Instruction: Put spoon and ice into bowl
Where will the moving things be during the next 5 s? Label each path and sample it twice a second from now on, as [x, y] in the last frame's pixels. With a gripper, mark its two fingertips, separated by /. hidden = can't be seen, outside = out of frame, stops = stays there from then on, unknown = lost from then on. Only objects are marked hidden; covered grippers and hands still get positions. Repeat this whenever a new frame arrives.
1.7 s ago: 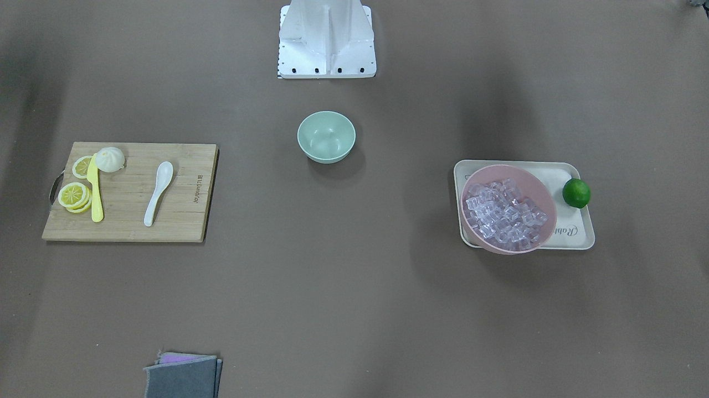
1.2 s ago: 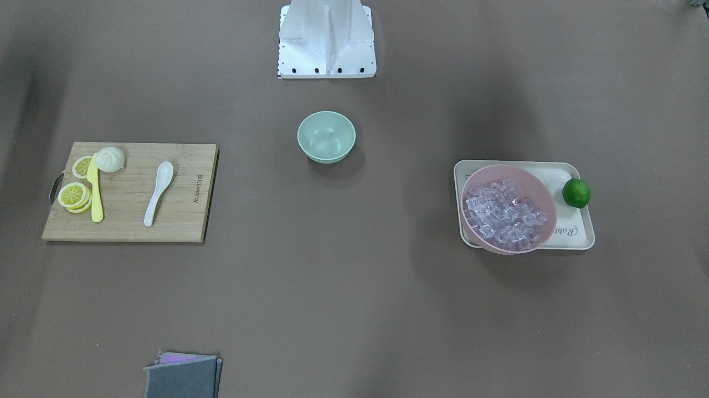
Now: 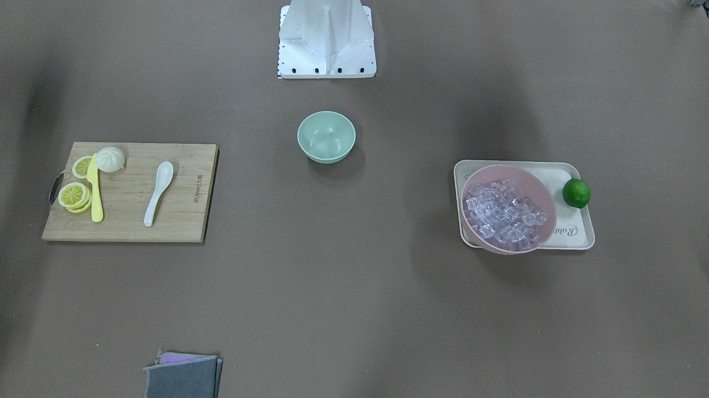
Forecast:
robot's left gripper: outside outside/[694, 151] [621, 183]/[579, 165] [542, 197]/[502, 181] [515, 210]/[476, 196] [508, 213]/[473, 201] [502, 216]/[467, 205] [499, 218]/[468, 207] [496, 220]/[468, 210] [491, 221]/[470, 213] [483, 216]/[472, 212]
robot's right gripper: outside [4, 166]/outside [90, 171]/[39, 183] [154, 173]/[107, 182] [164, 173]/[118, 182] stops

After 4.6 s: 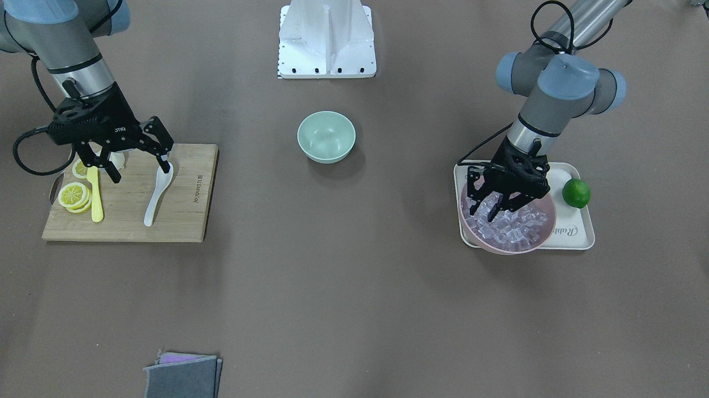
clear ice cube: [481, 213] [469, 205] [458, 196] [413, 173] [353, 142] [333, 136] [333, 142] [333, 148] stops
robot's left gripper: [488, 220]/[471, 214] [481, 214]/[470, 209] [467, 202]/[456, 197] [409, 181]/[398, 177] [341, 143]/[332, 140] [331, 132]/[321, 128] [341, 131]/[312, 119] [370, 125]/[332, 109] [527, 163]/[484, 149] [680, 177]/[629, 162] [699, 176]/[647, 161]
robot's right gripper: [167, 173]/[121, 182] [167, 173]/[122, 182] [170, 172]/[124, 182] [170, 178]/[124, 186] [160, 194]/[113, 197] [157, 204]/[109, 205] [154, 207]/[106, 207] [155, 214]/[108, 212] [157, 220]/[114, 215] [165, 213]/[126, 208] [160, 210]/[136, 206]

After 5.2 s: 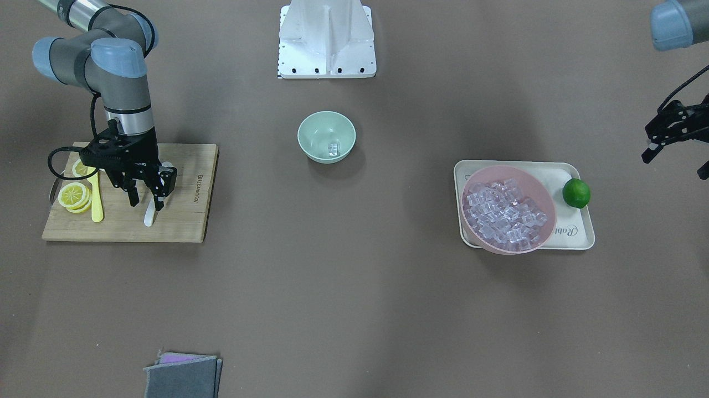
white spoon: [160, 191] [165, 189] [171, 186] [190, 184] [227, 176] [264, 164] [301, 152] [315, 147] stops
robot's left gripper: [699, 176]/[647, 161] [699, 176]/[647, 161] [699, 177]/[647, 161] [702, 180]/[651, 165] outside/[694, 177] outside outside outside outside outside outside
robot's right gripper: [162, 209]/[139, 205] [166, 207]/[146, 204] [165, 205]/[158, 204] [190, 195]/[183, 194] [239, 180]/[233, 178] [293, 154]/[287, 153] [311, 147]/[305, 146] [326, 141]/[296, 136] [306, 156]/[262, 150] [204, 184]/[150, 186] [37, 179]/outside

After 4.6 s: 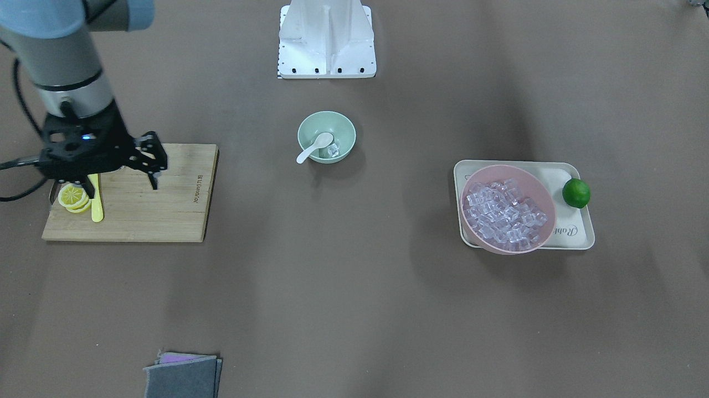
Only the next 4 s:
robot's right gripper: [161, 187]/[103, 194] outside outside outside outside outside outside outside outside

